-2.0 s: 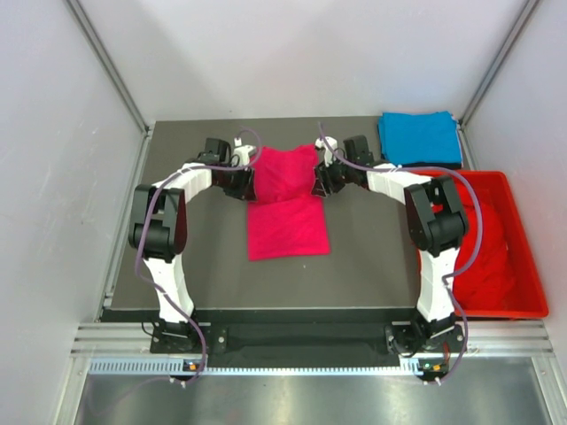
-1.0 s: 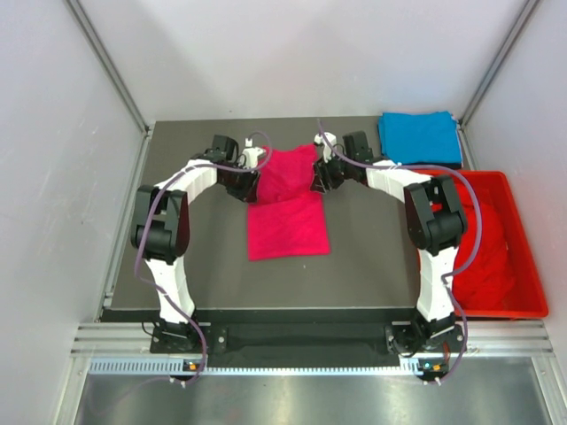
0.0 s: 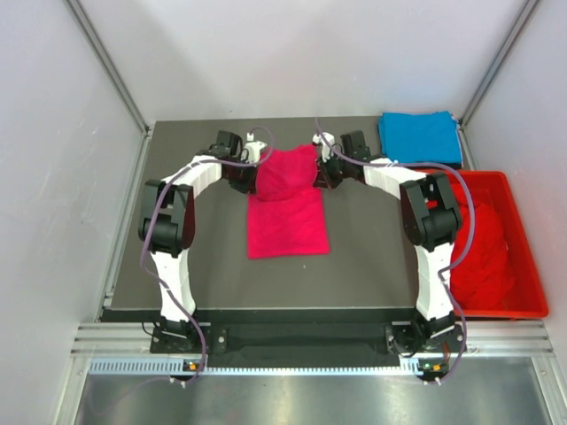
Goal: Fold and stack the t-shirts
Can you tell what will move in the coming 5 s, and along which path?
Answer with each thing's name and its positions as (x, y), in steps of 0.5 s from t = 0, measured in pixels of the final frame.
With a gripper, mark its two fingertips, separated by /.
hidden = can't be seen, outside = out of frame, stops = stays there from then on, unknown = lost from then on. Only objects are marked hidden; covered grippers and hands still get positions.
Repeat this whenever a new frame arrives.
robot's left gripper: (255, 193)/(255, 193) (247, 193)/(247, 193) (242, 190)/(247, 190) (256, 190)/(256, 190) (259, 191)/(260, 191) (243, 183)/(245, 182) (250, 189)/(251, 189) (242, 188)/(244, 187) (236, 209)/(241, 207) (242, 253)/(248, 249) (245, 255)/(250, 252)
robot's right gripper: (314, 185)/(314, 185) (317, 184)/(317, 184) (316, 186)/(320, 184) (321, 181)/(328, 179) (319, 224)/(324, 223) (321, 230)/(326, 229) (322, 231)/(327, 230) (325, 233)/(330, 232) (326, 239)/(335, 240) (321, 248)/(325, 248) (325, 250)/(326, 250)

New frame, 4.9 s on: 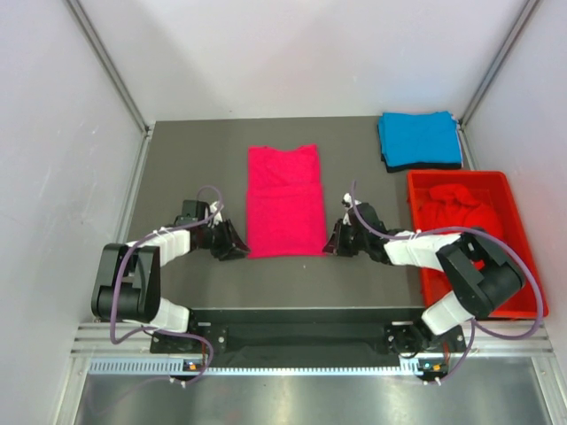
pink t-shirt: (285, 204) (286, 205) (291, 210) (291, 210) (291, 210) (291, 210) (294, 213) (297, 217) (298, 204) (299, 193) (298, 184)
robot's left gripper: (245, 255)/(250, 251) (248, 256)/(248, 256) (246, 256)/(248, 254) (248, 264)/(253, 260) (247, 264)/(253, 259) (254, 265)/(255, 264) (254, 262)/(254, 262) (252, 258)/(252, 258) (256, 218)/(256, 218) (264, 172)/(264, 172) (262, 152)/(262, 152)
robot's right gripper: (325, 250)/(325, 250) (328, 253)/(328, 253) (329, 258)/(333, 259) (330, 259)/(336, 259) (329, 258)/(334, 259) (332, 260)/(332, 260) (334, 263)/(334, 263) (340, 268)/(340, 268) (340, 237)/(340, 237) (346, 192)/(346, 192) (337, 160)/(337, 160)

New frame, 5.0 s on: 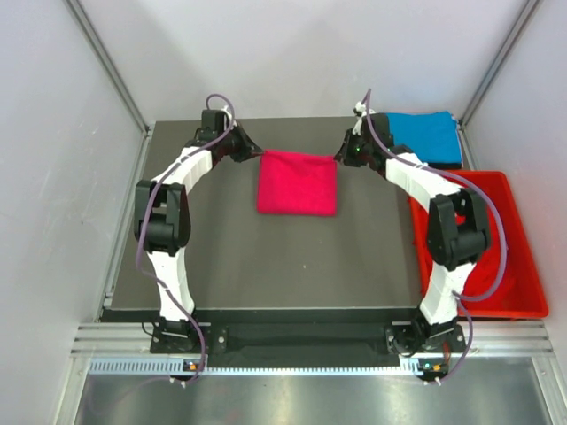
robot's left gripper: (262, 152)/(262, 152) (264, 146)/(264, 146) (252, 145)/(256, 142) (274, 161)/(278, 159) (276, 192)/(280, 190) (278, 165)/(282, 163) (266, 163)/(271, 160) (260, 166)/(265, 164) (260, 203)/(266, 201) (255, 199)/(261, 196) (255, 205)/(261, 202)
robot's right gripper: (336, 159)/(336, 159) (333, 158)/(333, 158) (332, 155)/(338, 156) (315, 166)/(317, 166) (316, 201)/(316, 201) (292, 191)/(293, 191) (302, 192)/(304, 193) (324, 157)/(325, 158) (324, 157)/(326, 158) (327, 148)/(339, 152) (325, 157)/(341, 161)

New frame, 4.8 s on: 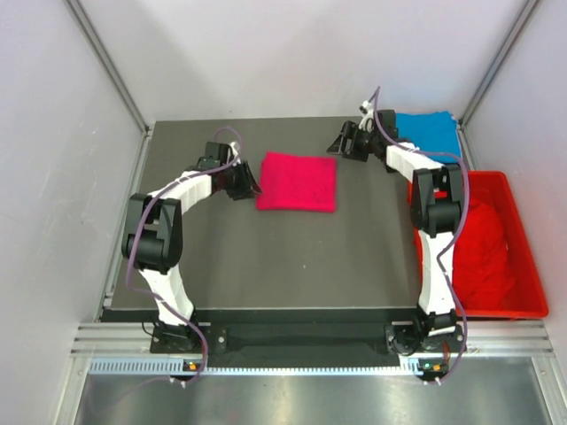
pink t-shirt: (298, 182) (298, 182) (298, 182) (298, 182) (297, 182) (284, 193) (307, 188) (338, 172) (370, 158) (394, 135) (409, 127)
robot's left gripper: (255, 195)/(261, 192) (246, 201)/(252, 198) (244, 189)/(250, 187) (250, 199)/(256, 196) (244, 184)/(251, 181) (230, 185)/(237, 183) (228, 185)/(236, 183) (231, 190)/(238, 189) (235, 190)/(242, 189) stops
robot's right gripper: (327, 152)/(342, 156) (321, 158)/(336, 160) (319, 166)/(334, 167) (319, 166)/(333, 167) (321, 170)/(325, 170) (313, 180)/(314, 180) (328, 175)/(328, 175) (357, 147)/(357, 147) (388, 132)/(389, 132) (410, 108)/(411, 108) (428, 101)/(428, 101)

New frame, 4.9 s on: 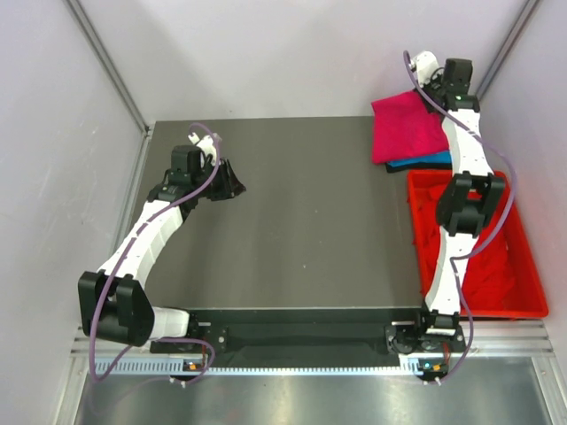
pink t-shirt: (408, 127) (410, 131) (411, 129) (417, 127) (421, 127) stops
robot's left gripper: (238, 189)/(245, 188) (238, 190)/(245, 189) (238, 190)/(245, 189) (238, 189)/(245, 188) (239, 191)/(245, 190) (241, 192)/(248, 191) (241, 191)/(248, 190) (241, 191)/(248, 189) (241, 190)/(247, 189) (246, 166)/(253, 165) (232, 164)/(250, 169)
robot's right gripper: (427, 99)/(427, 99) (429, 110)/(430, 110) (430, 104)/(430, 104) (438, 97)/(438, 97) (433, 116)/(447, 110) (432, 100)/(453, 96) (432, 105)/(444, 105) (446, 117)/(449, 118) (440, 106)/(463, 115) (408, 93)/(439, 98) (362, 188)/(387, 189)

